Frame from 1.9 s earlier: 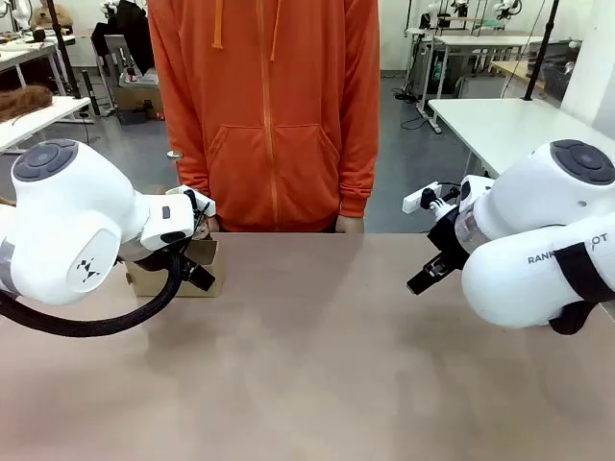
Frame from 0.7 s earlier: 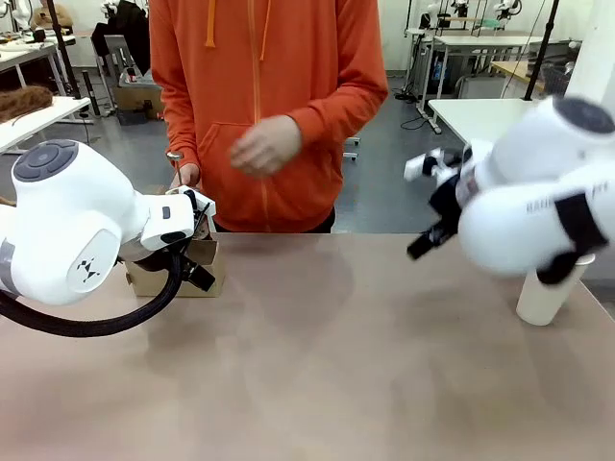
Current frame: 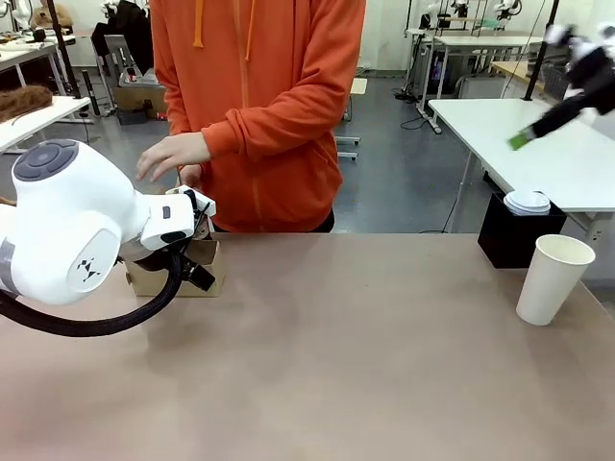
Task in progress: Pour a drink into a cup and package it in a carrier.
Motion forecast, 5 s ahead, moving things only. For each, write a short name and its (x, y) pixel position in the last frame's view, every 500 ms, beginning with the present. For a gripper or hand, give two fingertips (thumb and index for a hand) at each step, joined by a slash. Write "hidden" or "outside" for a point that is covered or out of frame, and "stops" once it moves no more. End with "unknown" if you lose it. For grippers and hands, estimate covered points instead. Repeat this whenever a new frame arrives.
glass French press: (186, 213) (186, 213) (186, 213) (186, 213) (186, 213) (186, 213) (186, 213) (189, 212) (194, 208) (207, 181) (200, 154)
hand on the left: (186, 182)/(183, 195) (186, 183)/(183, 196) (187, 185)/(183, 197) (187, 187)/(183, 198) (187, 188)/(183, 199) (187, 189)/(183, 200) (187, 189)/(183, 200) (190, 188)/(185, 198) (196, 184)/(189, 195) (208, 155)/(198, 167) (199, 126)/(188, 138)
hand on the right: (154, 179)/(137, 177) (163, 179)/(148, 181) (165, 182)/(149, 182) (167, 185)/(150, 182) (170, 190)/(152, 185) (172, 193)/(155, 187) (173, 193)/(156, 187) (176, 191)/(156, 181) (181, 186)/(159, 184) (197, 149)/(176, 151) (192, 114)/(172, 115)
robot's right gripper: (528, 139)/(518, 146) outside outside (613, 211)/outside (592, 232)/(604, 254) (594, 249)/(607, 272) (574, 259)/(585, 281) (554, 267)/(564, 289) (529, 274)/(539, 295) (523, 273)/(532, 293) (525, 272)/(534, 292)

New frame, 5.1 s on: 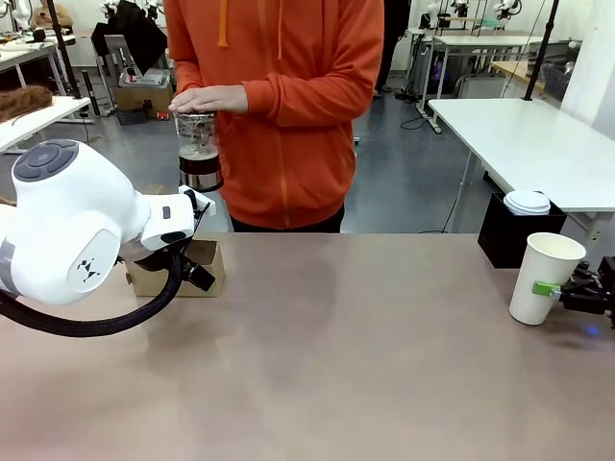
white paper cup: (544, 278) (540, 275) (495, 251) (450, 228) (406, 205) (401, 209) (397, 213) stops
glass French press: (198, 150) (190, 159) (213, 157) (236, 156) (258, 154) (290, 156) (321, 158) (353, 162) (361, 161) stops
hand on the left: (196, 121)/(184, 133) (191, 129)/(180, 140) (210, 126)/(199, 140) (228, 124)/(218, 140) (247, 122)/(237, 139) (279, 122)/(270, 141) (312, 123)/(303, 144) (357, 129)/(343, 143) (377, 128)/(364, 138) (383, 128)/(371, 138) (389, 128)/(377, 140)
hand on the right: (189, 108)/(169, 109) (181, 118)/(160, 120) (210, 116)/(188, 116) (239, 114)/(217, 112) (268, 111)/(246, 108) (293, 107)/(289, 112) (319, 103)/(332, 117) (358, 112)/(384, 133) (376, 119)/(406, 146) (381, 126)/(412, 156) (386, 129)/(414, 162)
robot's right gripper: (526, 268)/(533, 287) (522, 263)/(525, 280) (516, 240)/(517, 256) (458, 208)/(448, 220) (401, 196)/(386, 205) (393, 205)/(377, 214) stops

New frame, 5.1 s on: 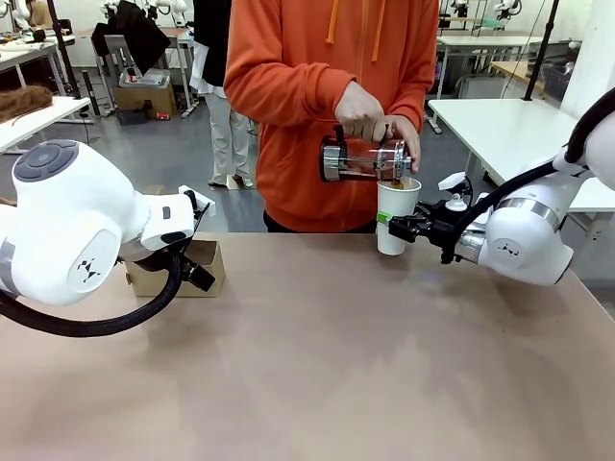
white plastic lid: hidden hidden hidden hidden hidden hidden hidden hidden (406, 171) (399, 184) (400, 188)
glass French press: (365, 159) (365, 158) (306, 176) (247, 194) (202, 208) (184, 216) stops
hand on the left: (390, 128)/(378, 140) (386, 125)/(376, 137) (322, 144)/(311, 154) (257, 163)/(246, 171) (209, 178)/(201, 186) (201, 195)/(195, 205) (267, 211)/(258, 219) (332, 205)/(328, 233) (378, 199)/(379, 254) (379, 199)/(381, 255) (366, 203)/(363, 251)
hand on the right: (387, 130)/(414, 163) (387, 128)/(415, 161) (358, 138)/(374, 165) (330, 148)/(333, 168) (341, 163)/(340, 178) (419, 182)/(427, 193) (490, 181)/(503, 192) (464, 174)/(477, 188) (398, 167)/(411, 183) (371, 175)/(385, 194) (378, 185)/(384, 200)

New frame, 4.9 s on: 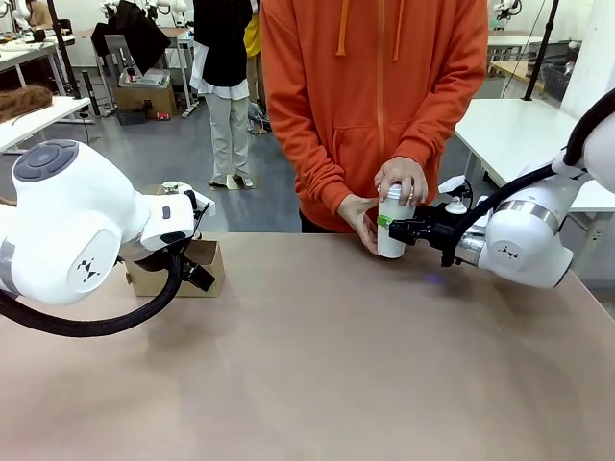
white paper cup: (396, 218) (396, 217) (396, 217) (395, 215) (395, 214) (397, 167) (399, 121) (399, 103) stops
white plastic lid: (400, 188) (400, 187) (400, 186) (399, 184) (399, 182) (401, 125) (404, 68) (404, 46) stops
glass French press: (184, 216) (184, 216) (184, 216) (187, 215) (190, 213) (303, 188) (416, 162) hidden hidden hidden hidden
hand on the left: (381, 200)/(379, 254) (307, 214)/(302, 242) (244, 222)/(237, 230) (224, 204)/(218, 212) (204, 186)/(199, 195) (306, 167)/(301, 177) (409, 147)/(403, 159) outside outside outside outside
hand on the right: (376, 184)/(381, 200) (387, 187)/(393, 200) (396, 188)/(402, 199) (393, 184)/(399, 196) (390, 181)/(396, 192) outside outside outside outside outside outside
robot's left gripper: (210, 287)/(177, 266) (210, 287)/(177, 266) (210, 287)/(177, 266) (210, 287)/(177, 266) (209, 287)/(177, 266) (210, 287)/(177, 266) (210, 287)/(178, 266) (210, 287)/(178, 266) (210, 287)/(178, 266) (197, 258)/(159, 241) (161, 181)/(114, 173)
robot's right gripper: (394, 209)/(378, 218) (394, 208)/(378, 217) (394, 208)/(378, 217) (394, 208)/(378, 217) (393, 201)/(377, 211) (386, 118)/(366, 130) (394, 86)/(376, 98) (391, 92)/(372, 105) stops

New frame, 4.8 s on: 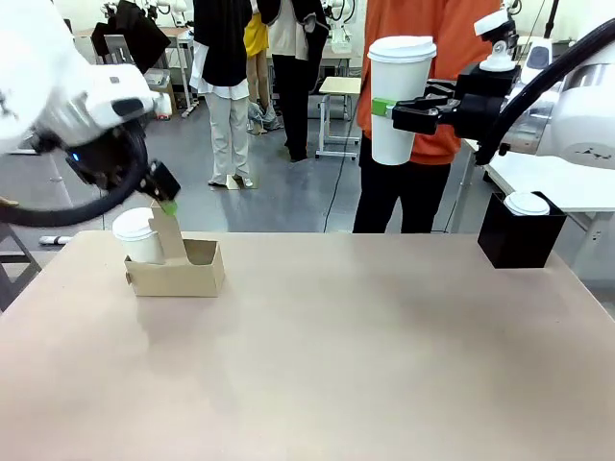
cardboard cup carrier: (175, 255) (175, 255) (175, 255) (175, 255) (175, 255) (175, 255) (202, 246) (247, 244) (292, 295) (303, 321) (304, 324)
white lidded cup: (145, 247) (145, 247) (145, 247) (145, 247) (145, 247) (145, 247) (169, 235) (210, 232) (258, 284) (272, 310) (274, 313)
hand on the left: outside outside outside outside outside outside outside (476, 158)/(465, 168) (461, 151)/(452, 162) outside outside
robot's left gripper: (171, 207)/(125, 195) (168, 183)/(123, 178) (173, 199)/(145, 197) (172, 201)/(148, 200) (166, 204)/(165, 204) (166, 204)/(165, 204) (174, 179)/(173, 179) (237, 177)/(236, 177) (295, 235)/(293, 235) (310, 269)/(309, 269) (315, 270)/(314, 270)

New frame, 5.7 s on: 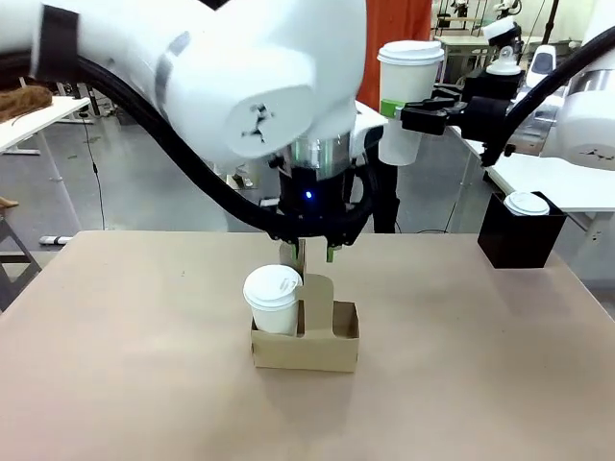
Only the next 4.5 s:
white paper cup: (406, 107) (404, 134) (402, 161) (400, 188) (393, 217) (368, 251) (357, 267) (351, 281) (348, 296) (344, 305)
white plastic lid: (411, 52) (410, 82) (409, 112) (407, 141) (402, 172) (377, 207) (364, 225) (357, 240) (351, 258) (346, 269)
hand on the left: outside outside outside outside (290, 148)/(285, 158) (265, 166)/(261, 172) (258, 175)/(254, 182) (265, 186)/(261, 192) (269, 203)/(263, 210) (251, 223)/(245, 232)
hand on the right: outside outside outside outside (375, 155)/(378, 163) (352, 164)/(353, 170) (348, 177)/(348, 183) (362, 195)/(361, 201) (376, 206)/(374, 213) (370, 214)/(367, 221)
robot's left gripper: (343, 254)/(289, 248) (300, 223)/(244, 209) (300, 223)/(243, 209) (290, 222)/(236, 204) (280, 209)/(233, 195) (194, 241)/(175, 213) (128, 283)/(130, 252) (119, 298)/(123, 267) stops
robot's right gripper: (400, 96)/(383, 106) (415, 123)/(413, 136) (393, 173)/(398, 189) (391, 178)/(397, 195) (370, 201)/(381, 226) (344, 237)/(359, 263) (332, 254)/(347, 278) (326, 266)/(342, 290) (324, 283)/(341, 308) (320, 296)/(340, 323)

